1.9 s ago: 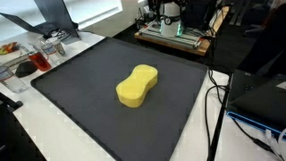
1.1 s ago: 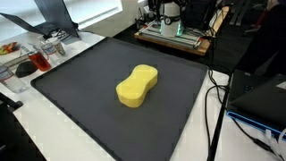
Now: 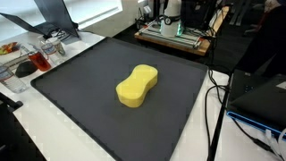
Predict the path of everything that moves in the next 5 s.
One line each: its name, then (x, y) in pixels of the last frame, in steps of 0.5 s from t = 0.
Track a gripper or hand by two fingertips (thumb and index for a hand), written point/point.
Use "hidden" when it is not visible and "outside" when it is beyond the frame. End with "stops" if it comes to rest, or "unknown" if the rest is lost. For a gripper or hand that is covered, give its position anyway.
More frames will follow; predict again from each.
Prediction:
human hand on the right: (269, 6)/(265, 12) (269, 7)/(266, 12) (270, 7)/(266, 12) (271, 6)/(267, 11) (271, 5)/(267, 10) (269, 5)/(266, 10) (267, 6)/(264, 11) (265, 7)/(261, 13) (262, 8)/(259, 14) stops
gripper: (165, 8)/(189, 16) (170, 14)/(194, 26) (169, 30)/(192, 45) (169, 31)/(190, 46) (168, 25)/(189, 36) (169, 24)/(190, 29) (152, 24)/(170, 25) (131, 22)/(146, 22) (113, 24)/(129, 24) (101, 32)/(117, 32) (99, 32)/(115, 32)

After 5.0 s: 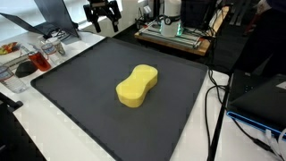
human hand on the left: outside (279, 11)/(273, 24) (284, 14)/(282, 24) outside outside outside outside outside outside outside outside
human hand on the right: (261, 7)/(258, 13) (262, 8)/(259, 14) (263, 8)/(260, 15) (264, 9)/(261, 15) (265, 9)/(262, 15) (267, 9)/(264, 14) (270, 8)/(267, 14) (273, 7)/(270, 12) (274, 5)/(272, 10) stops
gripper: (99, 32)/(115, 32) (77, 34)/(99, 34) (65, 44)/(94, 42) (72, 60)/(103, 51) (84, 74)/(111, 61) (96, 78)/(118, 62) (109, 85)/(128, 66) (131, 89)/(151, 70) (115, 83)/(147, 73) (129, 48)/(159, 45) (144, 36)/(171, 34)

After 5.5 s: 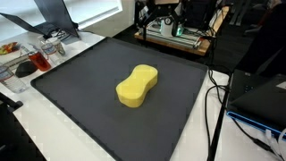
gripper: (144, 38)/(171, 36) (145, 67)/(168, 64) (138, 73)/(157, 75) (134, 74)/(151, 80) (131, 75)/(146, 83) (130, 78)/(145, 85) (131, 79)/(146, 86) (132, 81)/(146, 88) (134, 83)/(142, 87) (137, 82)/(138, 82) (136, 69)/(137, 69)

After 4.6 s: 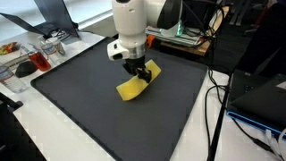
gripper: (137, 80)/(138, 81) (135, 65)/(136, 65) (134, 49)/(135, 50) (135, 48)/(136, 48) (134, 48)/(143, 51) (132, 46)/(151, 53) (141, 40)/(163, 47) (156, 34)/(179, 43) (163, 42)/(184, 51) (164, 47)/(184, 53) (166, 47)/(184, 50)

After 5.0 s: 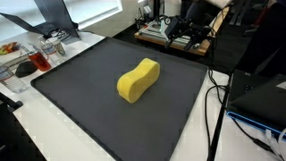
human hand on the left: outside outside outside outside outside outside (271, 10)/(257, 21) (280, 24)/(268, 36) (284, 36)/(282, 45) outside outside
human hand on the right: (271, 4)/(268, 8) (270, 4)/(268, 8) (269, 4)/(267, 8) (268, 4)/(265, 8) (265, 5)/(262, 10) (263, 7)/(260, 13) (263, 9)/(260, 15) (262, 8)/(259, 14) (263, 10)/(260, 16) (266, 10)/(263, 17) (268, 9)/(265, 15)
gripper: (166, 47)/(184, 50) (160, 40)/(179, 42) (150, 35)/(169, 35) (135, 31)/(152, 29) (134, 30)/(150, 28) (123, 28)/(139, 22) (111, 38)/(126, 32) (96, 48)/(110, 41) (78, 57)/(98, 51) (70, 66)/(96, 58) (91, 77)/(118, 64)

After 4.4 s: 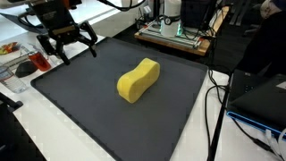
yellow sponge: (139, 80) (139, 80) (139, 80) (139, 80) (139, 80) (139, 80) (139, 80) (139, 80) (135, 74) (128, 63) (119, 49)
human hand on the right: (265, 11)/(262, 17) (267, 10)/(264, 15) (269, 8)/(266, 14) (271, 7)/(268, 12) (272, 6)/(269, 11) (273, 5)/(270, 10) (273, 5)/(270, 10) (273, 5)/(270, 9) (272, 5)/(269, 10) (271, 5)/(268, 10) (269, 5)/(266, 10)
gripper: (70, 63)/(94, 57) (85, 75)/(113, 63) (109, 77)/(137, 66) (116, 63)/(143, 61) (123, 55)/(143, 60) (136, 54)/(152, 62) (141, 56)/(157, 64) (142, 64)/(157, 71) (144, 70)/(153, 74) (143, 67)/(146, 68) (131, 41)/(133, 42)

